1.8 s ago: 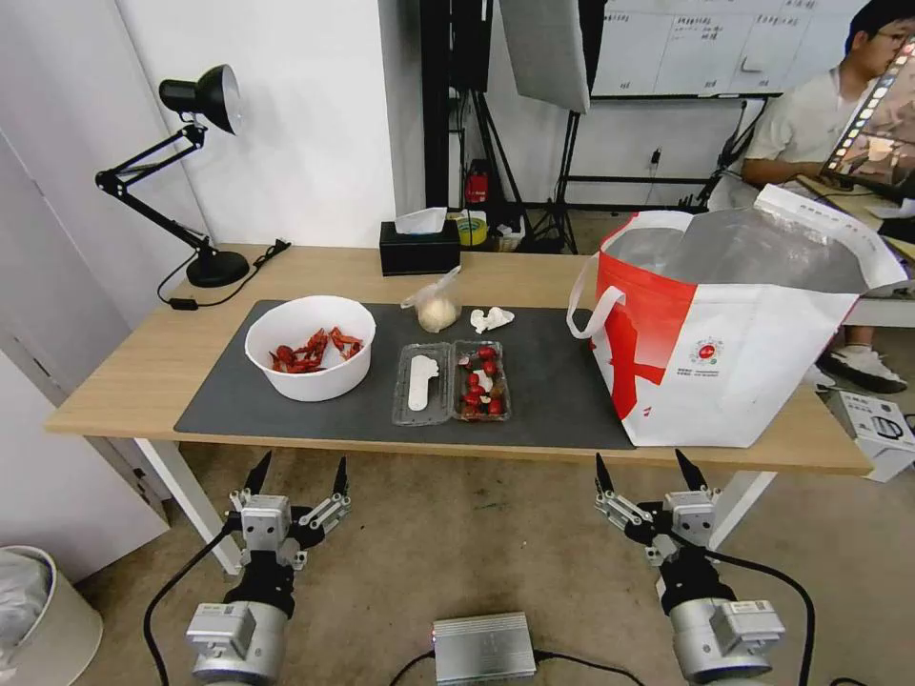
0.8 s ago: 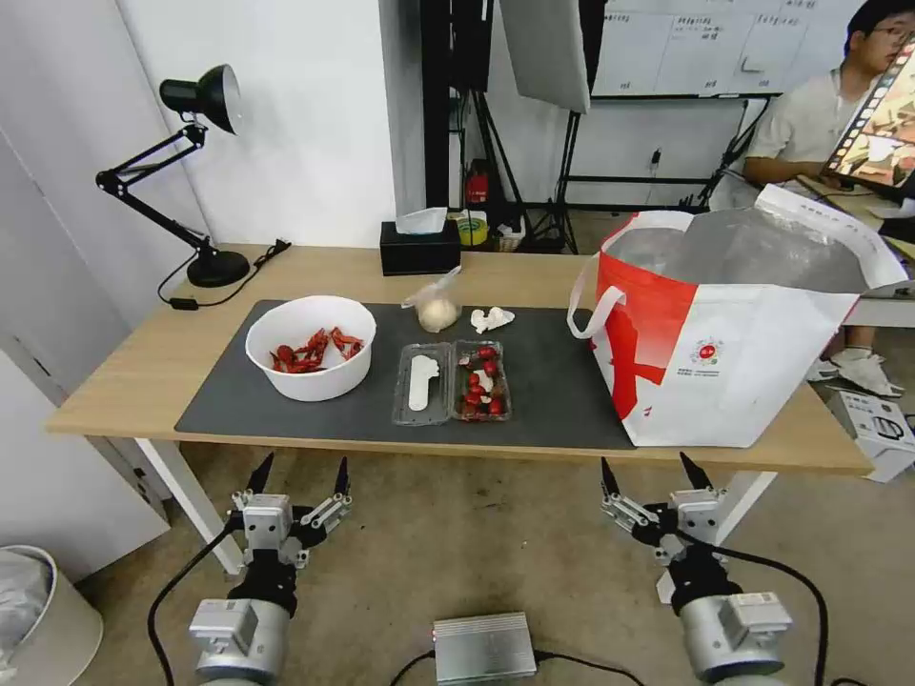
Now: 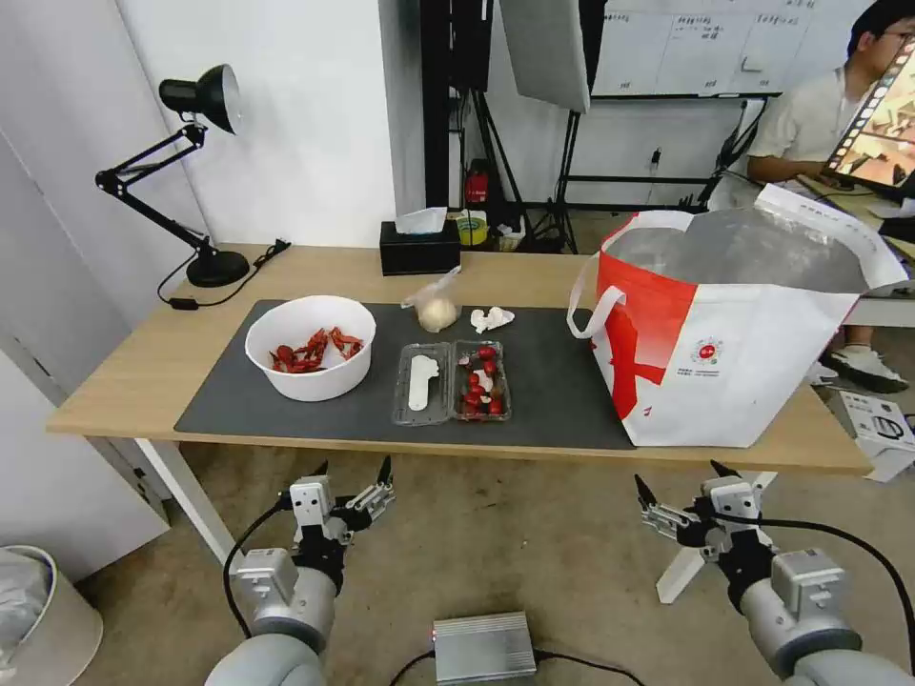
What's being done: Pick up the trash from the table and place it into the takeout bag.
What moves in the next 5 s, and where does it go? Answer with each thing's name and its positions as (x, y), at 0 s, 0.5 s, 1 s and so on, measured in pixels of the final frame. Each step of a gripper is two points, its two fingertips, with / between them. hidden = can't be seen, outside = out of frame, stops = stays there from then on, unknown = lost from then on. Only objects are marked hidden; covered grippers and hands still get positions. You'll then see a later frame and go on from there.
robot's left gripper: (323, 464)/(388, 456) (315, 454)/(382, 446) (315, 453)/(383, 446) (334, 453)/(397, 442) (391, 455)/(436, 427) (421, 459)/(451, 416) (423, 448)/(450, 402) (427, 435)/(453, 389) (425, 433)/(453, 387) (436, 433)/(463, 386) (441, 430)/(467, 383)
robot's right gripper: (713, 462)/(636, 477) (704, 453)/(628, 468) (698, 447)/(623, 463) (686, 444)/(613, 460) (681, 444)/(609, 460) (679, 444)/(607, 460) stops

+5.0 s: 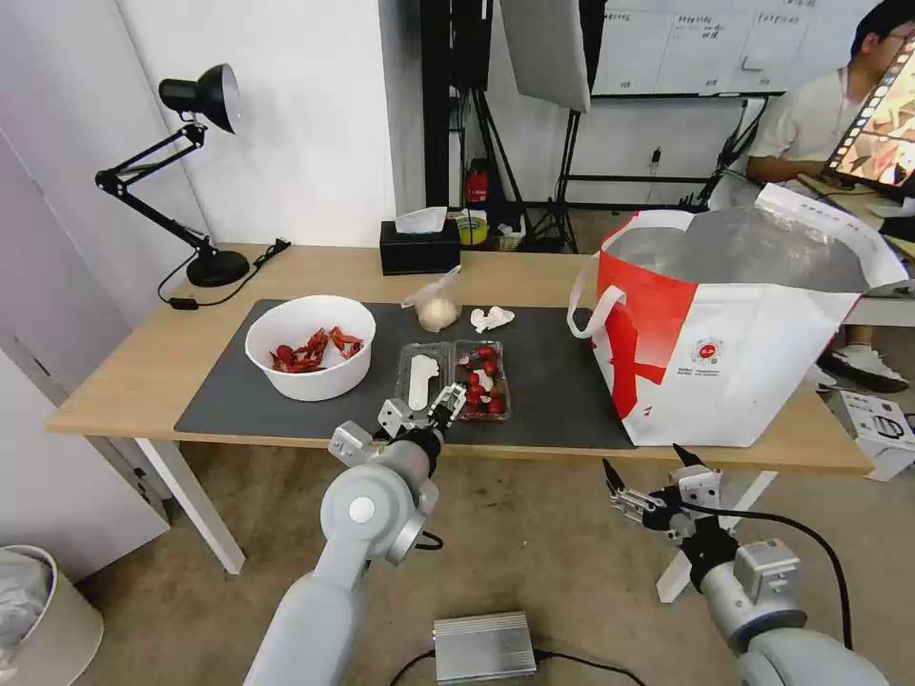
clear plastic cherry tomato box: (453, 382) (452, 380) (454, 376) (457, 372) (463, 371) (472, 372) (480, 377) stops
robot's left gripper: (441, 430)/(467, 383) (438, 426)/(463, 378) (430, 421)/(454, 373) (422, 404)/(444, 356) (421, 396)/(443, 348) (436, 394)/(460, 347) (455, 393)/(482, 347) (467, 374)/(505, 341) (480, 356)/(495, 359) (491, 377)/(491, 377) (490, 388)/(490, 388)
robot's right gripper: (676, 450)/(606, 464) (674, 453)/(604, 466) (667, 457)/(598, 471) (663, 458)/(595, 472) (663, 459)/(595, 473) (664, 460)/(596, 474) (668, 463)/(599, 476) (673, 462)/(603, 475) (675, 460)/(604, 472) (665, 442)/(603, 441) (636, 415)/(590, 401)

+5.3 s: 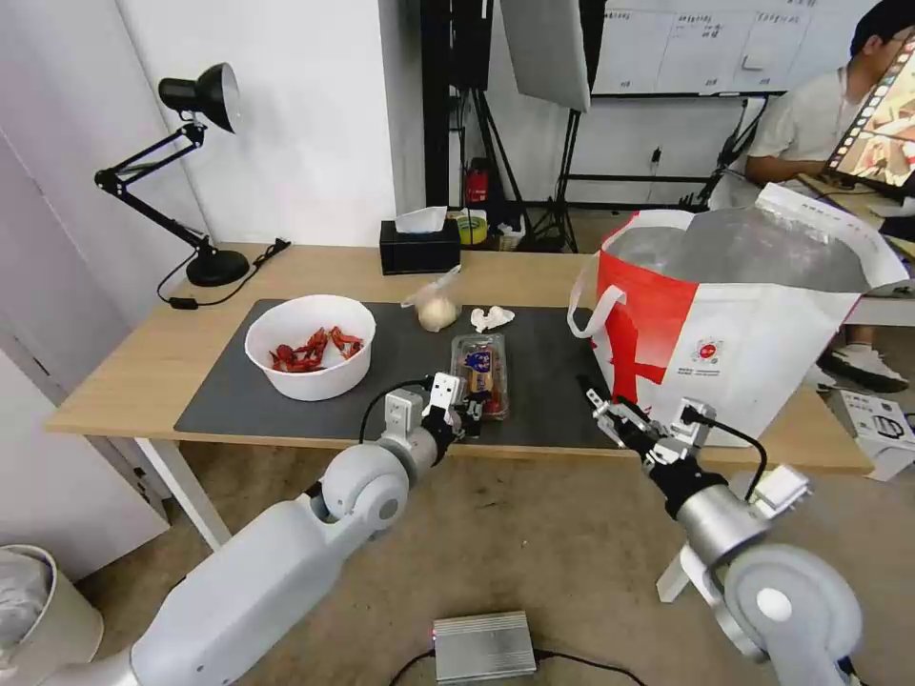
robot's left gripper: (487, 392)/(488, 393) (482, 394)/(482, 394) (480, 393)/(480, 393) (475, 391)/(475, 391) stops
robot's right gripper: (616, 399)/(579, 379) (588, 389)/(559, 362) (555, 370)/(525, 341) (540, 374)/(506, 345) (523, 368)/(489, 338) (511, 364)/(476, 335) (506, 368)/(469, 340) (505, 370)/(468, 342) (498, 370)/(461, 341) (493, 372)/(465, 350) (488, 370)/(480, 364)

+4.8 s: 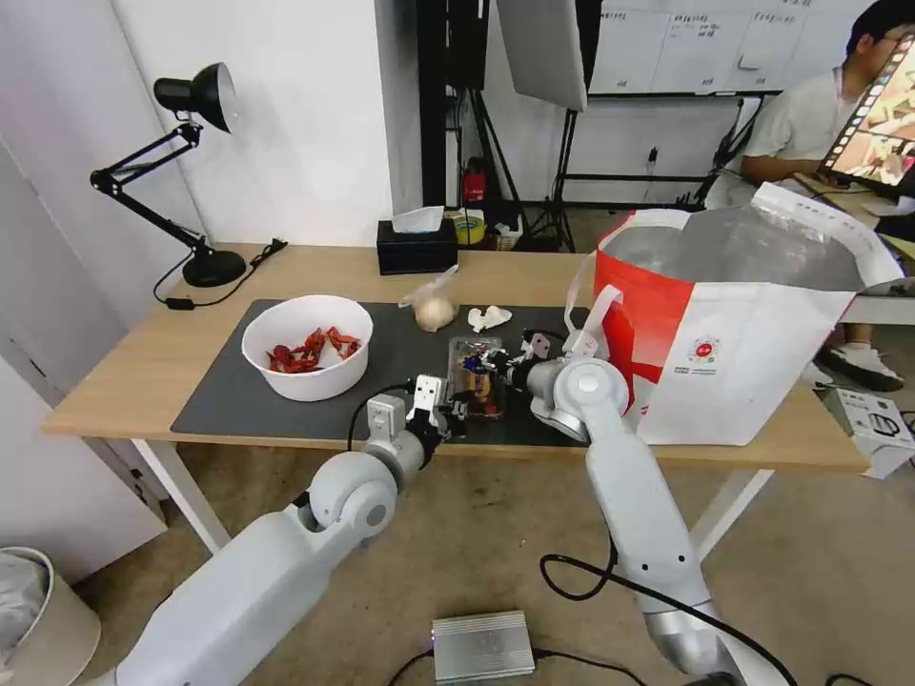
clear plastic cherry tomato box: (476, 377) (479, 377) (480, 379) (482, 380) (484, 378) (494, 363) (513, 334) (549, 287) (611, 242) (707, 211) (765, 223)
robot's left gripper: (472, 392)/(473, 392) (472, 390)/(473, 390) (463, 380)/(464, 380) (426, 385)/(426, 385) (402, 389)/(424, 392) (378, 398)/(429, 406) (368, 406)/(426, 414) (363, 414)/(421, 421) (365, 419)/(423, 427) (371, 422)/(429, 430) (379, 424)/(436, 433)
robot's right gripper: (489, 373)/(474, 361) (487, 368)/(484, 365) (489, 370)/(487, 368) (490, 369)/(489, 367) (488, 361)/(487, 360) (500, 339)/(499, 338) (515, 309)/(514, 308) (558, 255)/(557, 254) (629, 205)/(629, 203) (733, 176)/(732, 174) (792, 202)/(791, 201)

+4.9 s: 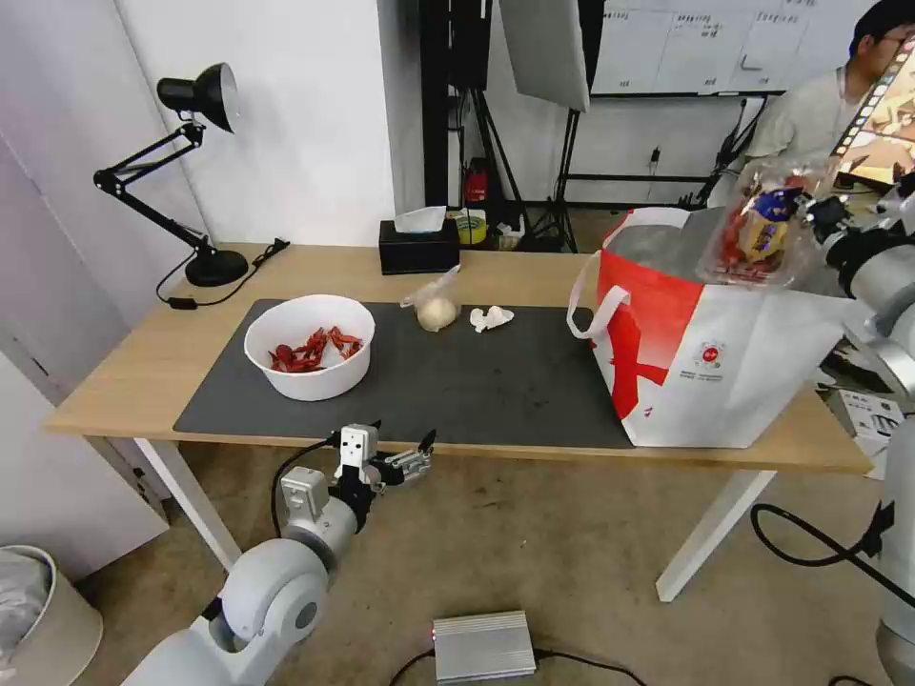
clear plastic cherry tomato box: (765, 222) (765, 230) (768, 217) (763, 210) (753, 204) hidden hidden hidden hidden hidden hidden
robot's left gripper: (377, 423)/(434, 432) (380, 428)/(437, 437) (381, 432)/(438, 440) (379, 435)/(436, 442) (379, 433)/(437, 441) (379, 433)/(436, 441) (378, 431)/(436, 439) (376, 428)/(434, 436) (363, 424)/(422, 432) (343, 414)/(403, 422) (329, 414)/(390, 421)
robot's right gripper: (792, 194)/(792, 193) (790, 206)/(790, 205) (809, 186)/(809, 185) (789, 170)/(788, 169) (783, 170)/(782, 169) (778, 191)/(772, 185) (787, 205)/(759, 175) (760, 192)/(726, 156) (671, 229)/(622, 233) (648, 337)/(586, 355) (646, 404)/(581, 414)

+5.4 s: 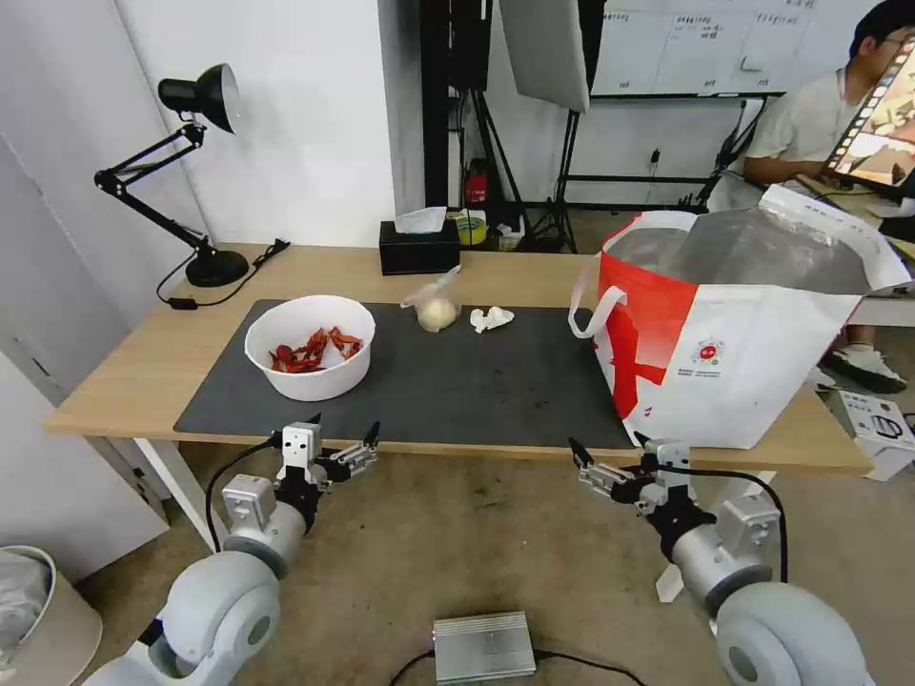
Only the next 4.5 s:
robot's left gripper: (317, 418)/(378, 424) (315, 424)/(377, 431) (311, 426)/(373, 433) (312, 428)/(374, 434) (315, 432)/(377, 438) (308, 437)/(371, 442) (306, 440)/(368, 445) (300, 446)/(363, 449) (303, 446)/(366, 449) (309, 447)/(372, 451)
robot's right gripper: (635, 437)/(572, 443) (633, 445)/(569, 451) (632, 443)/(569, 448) (624, 428)/(561, 433) (572, 388)/(516, 395) (545, 344)/(491, 350) (523, 314)/(471, 321) (514, 304)/(464, 310) (509, 295)/(461, 302) (513, 303)/(466, 308)

